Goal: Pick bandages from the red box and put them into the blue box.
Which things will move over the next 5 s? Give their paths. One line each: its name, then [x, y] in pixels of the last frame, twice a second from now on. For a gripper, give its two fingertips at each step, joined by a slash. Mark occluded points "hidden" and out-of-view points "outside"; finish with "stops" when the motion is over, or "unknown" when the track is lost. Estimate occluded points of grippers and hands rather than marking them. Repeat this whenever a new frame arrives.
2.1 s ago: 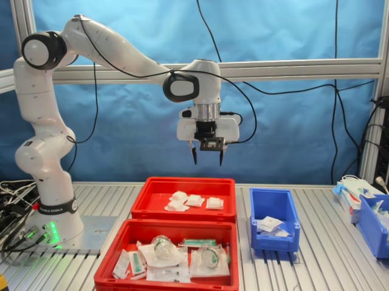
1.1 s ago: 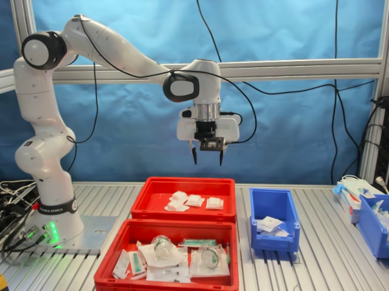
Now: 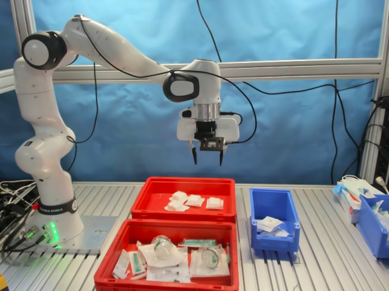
gripper: [197, 160]/[220, 161] [197, 160]/[220, 161] [197, 160]/[220, 161] [197, 160]/[220, 161] [198, 160]/[221, 160] [200, 165]/[221, 166] [200, 175]/[220, 176] [200, 177]/[220, 177] [197, 181]/[217, 181] [188, 185]/[207, 186] [182, 186]/[201, 187]

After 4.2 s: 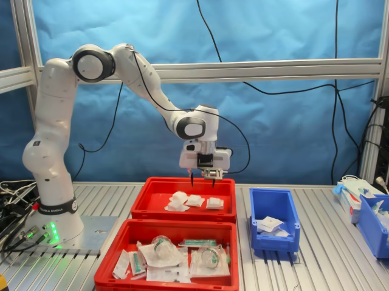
gripper: [193, 183]/[213, 184] [186, 185]/[204, 186] [181, 186]/[199, 187] [179, 186]/[197, 187] [178, 192]/[196, 193] [177, 192]/[194, 192] [177, 191]/[194, 191] [175, 193]/[192, 192] [175, 194]/[192, 193] stops

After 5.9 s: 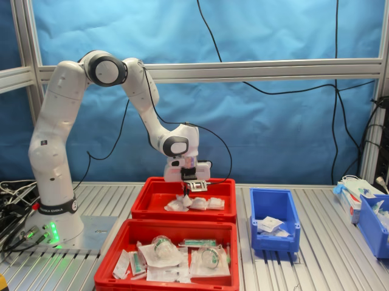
white bandage packet: [185, 201] [187, 201] [193, 193] [206, 178] [226, 163] [250, 160] [267, 170] [271, 183] [274, 184] [276, 182] [277, 195]
gripper: [185, 195]/[188, 195] [188, 196]/[189, 196] [194, 189]/[195, 188] [204, 173]/[205, 173] [224, 157]/[225, 157] [251, 152]/[252, 152] [266, 162]/[268, 161] [270, 176]/[272, 175] [273, 176]/[274, 176] [274, 174]/[275, 173] [272, 174]/[277, 173]

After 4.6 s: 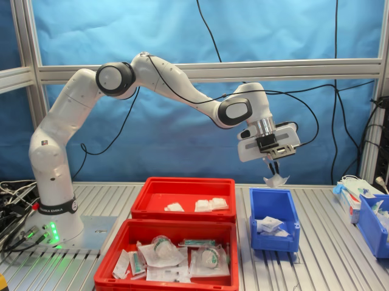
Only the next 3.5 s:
white bandage packet: [276, 181] [277, 198] [279, 215] [280, 228] stops
gripper: [274, 174]/[276, 173] [271, 175]/[279, 172] [267, 176]/[283, 171] [263, 176]/[286, 170] [256, 172]/[280, 166] [240, 157]/[262, 151] [204, 154]/[227, 153] [186, 149]/[209, 149]

